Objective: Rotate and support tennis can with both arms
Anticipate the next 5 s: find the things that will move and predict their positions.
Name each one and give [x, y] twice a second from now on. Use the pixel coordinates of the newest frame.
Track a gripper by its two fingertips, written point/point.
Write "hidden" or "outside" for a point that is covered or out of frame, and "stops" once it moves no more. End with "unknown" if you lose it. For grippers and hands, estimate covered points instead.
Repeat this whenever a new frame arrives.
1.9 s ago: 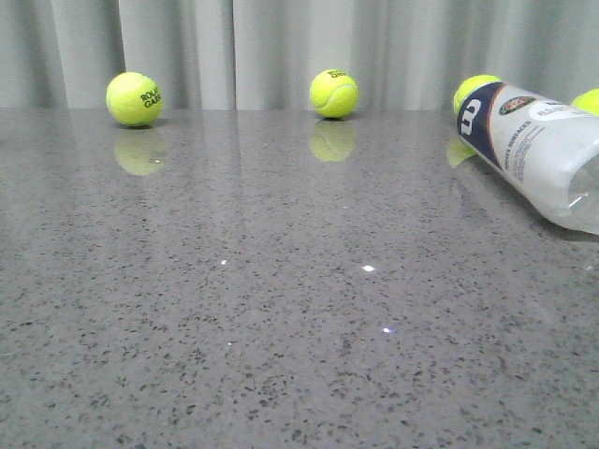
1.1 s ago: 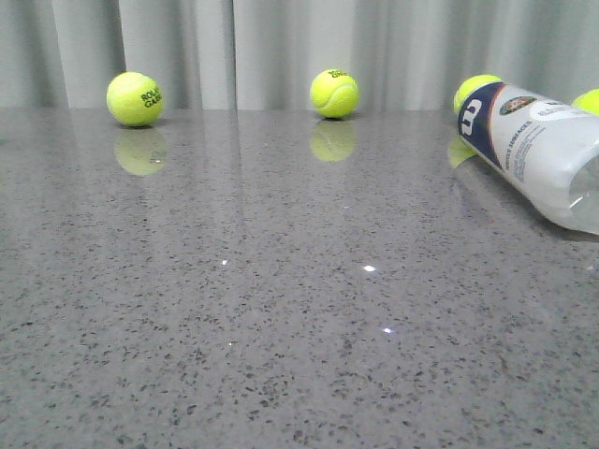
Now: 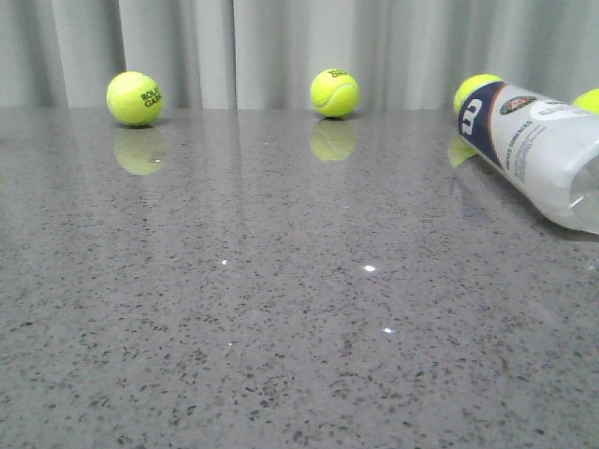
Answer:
white and blue tennis can: [535, 152] [535, 152] [530, 137] [522, 113] [487, 121] [445, 137] [403, 153] [389, 152] [391, 155] [411, 173] [437, 196]
robot's right gripper: outside outside [577, 155]/outside [549, 162]/outside [461, 152]/[478, 135] [439, 220]/[419, 188] [442, 224]/[417, 186] [461, 158]/[433, 121] [480, 46]/[480, 46] [524, 7]/[524, 7] outside

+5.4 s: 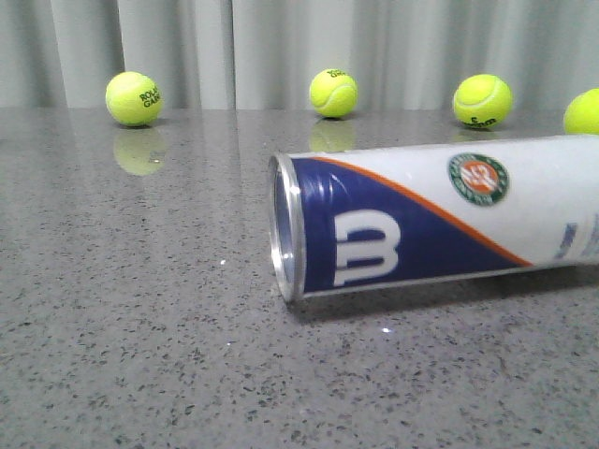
white and blue tennis can: [459, 215] [494, 285] [517, 331] [508, 314] [475, 250] [441, 195] [421, 175] [411, 163] [399, 102] [318, 36] [245, 26]
robot's left gripper: outside outside outside outside outside [104, 85]/[124, 18] [243, 151]/[268, 91] [372, 158]/[377, 146] [381, 80]/[383, 75] outside outside

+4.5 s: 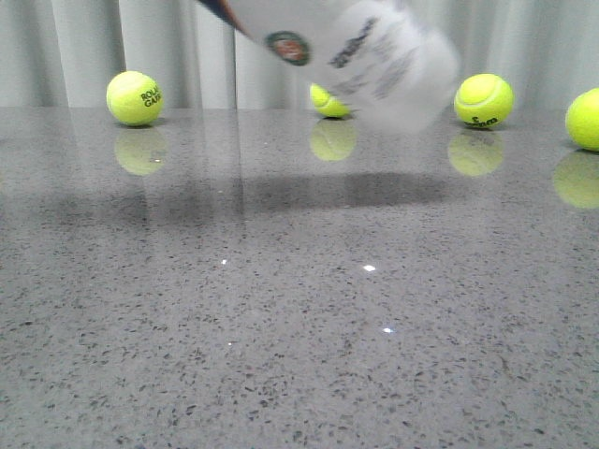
white and blue tennis can: [318, 36] [245, 26] [240, 65] [223, 77] [232, 77] [236, 77] [232, 77] stops

